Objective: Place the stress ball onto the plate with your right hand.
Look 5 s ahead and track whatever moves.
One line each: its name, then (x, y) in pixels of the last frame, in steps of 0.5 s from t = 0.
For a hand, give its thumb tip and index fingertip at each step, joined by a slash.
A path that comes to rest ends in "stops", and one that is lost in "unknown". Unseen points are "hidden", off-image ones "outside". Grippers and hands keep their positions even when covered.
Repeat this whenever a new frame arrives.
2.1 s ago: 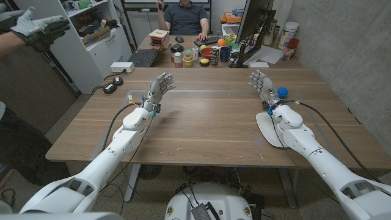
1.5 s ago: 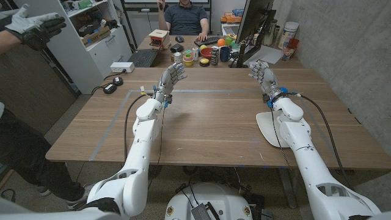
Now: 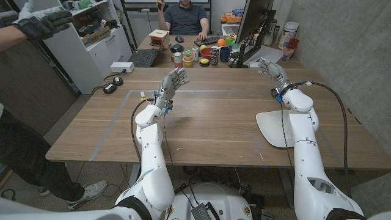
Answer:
left robot hand: (177, 68)/(185, 70) (178, 69)/(185, 70) (178, 70)/(185, 70) (178, 70)/(186, 70) (178, 71)/(185, 71) (178, 73)/(185, 73) (178, 74)/(185, 74) stops
right robot hand: (261, 57)/(257, 61) (262, 55)/(256, 60) (263, 54)/(256, 60) (266, 56)/(259, 60) (269, 59)/(268, 60) (272, 63)/(276, 60) (275, 67)/(283, 62) (277, 74)/(287, 69) (277, 80)/(288, 76) (277, 86)/(288, 80) (276, 90)/(287, 84)
operator's left gloved hand: (0, 6)/(18, 13) (0, 6)/(20, 13) (0, 7)/(19, 13) (0, 8)/(17, 14) (0, 9)/(17, 15) (0, 10)/(17, 16) (0, 11)/(17, 17) (0, 11)/(17, 17) (0, 12)/(18, 18) (0, 13)/(19, 19) (0, 13)/(20, 21)
operator's right gloved hand: (32, 0)/(63, 8) (37, 1)/(68, 5) (44, 4)/(74, 5) (55, 9)/(80, 8) (67, 12)/(86, 12) (80, 15)/(93, 17) (91, 19)/(99, 22) (97, 28)/(102, 31) (102, 36)/(105, 40) (104, 41)/(106, 45) (104, 44)/(108, 48)

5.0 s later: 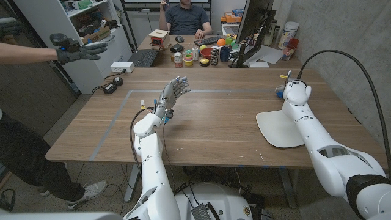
blue spiky stress ball: (282, 92) (282, 92) (282, 93) (282, 93) (282, 94) (281, 91) (281, 86) (282, 82) (284, 81) (286, 81) (288, 86)
right robot hand: (276, 90)/(287, 84) (276, 90)/(286, 85) (276, 91)/(285, 87) (276, 92)/(283, 89) (276, 92)/(282, 90) (275, 89)/(281, 87) (275, 84)/(281, 82) (277, 81)/(281, 77) (279, 80)/(280, 77) (280, 81)/(281, 77) (283, 86)/(283, 81)
operator's right gloved hand: (104, 44)/(108, 48) (102, 47)/(108, 51) (100, 49)/(108, 54) (97, 51)/(107, 57) (95, 52)/(103, 56) (91, 48)/(100, 50) (87, 43)/(96, 45) (83, 40)/(91, 41) (77, 40)/(86, 40) (70, 43)/(79, 42) (59, 46)/(70, 45)

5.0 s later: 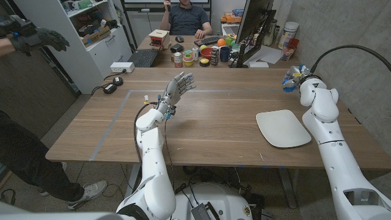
blue spiky stress ball: (288, 86) (288, 89) (288, 92) (287, 97) (286, 103) (283, 109) (281, 115) (279, 120) (279, 122) stops
right robot hand: (283, 86)/(283, 81) (283, 90)/(283, 85) (283, 93)/(283, 89) (282, 99)/(282, 94) (280, 105)/(280, 99) (277, 112)/(277, 106) (274, 118)/(273, 111) (273, 123)/(272, 117) (273, 125)/(271, 119) stops
operator's right gloved hand: (59, 46)/(70, 45) (53, 49)/(65, 47) (46, 51)/(60, 49) (39, 54)/(53, 52) (31, 58)/(47, 57) (28, 62)/(44, 61) (30, 68)/(46, 66) (32, 72)/(49, 71) (34, 74)/(51, 73) stops

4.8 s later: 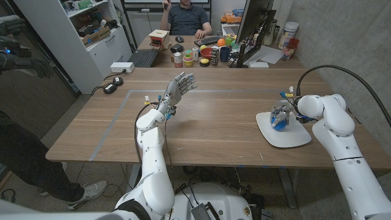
blue spiky stress ball: (279, 123) (278, 123) (276, 120) (276, 118) (282, 123) (287, 127) (287, 126) stops
right robot hand: (272, 126)/(271, 120) (271, 125)/(269, 119) (269, 123)/(268, 116) (268, 120)/(267, 114) (269, 120)/(268, 113) (269, 119)/(269, 112) (270, 115)/(269, 107) (270, 111)/(270, 102) (269, 105)/(270, 96) (268, 98)/(269, 88) (266, 93)/(268, 79)
operator's right gloved hand: (36, 75)/(54, 73) (32, 72)/(53, 70) (29, 67)/(53, 65) (27, 67)/(56, 64) (25, 65)/(56, 59) (23, 62)/(55, 55) (22, 58)/(54, 50) (22, 53)/(53, 44) (20, 48)/(50, 36) (17, 43)/(44, 23) (12, 38)/(36, 10)

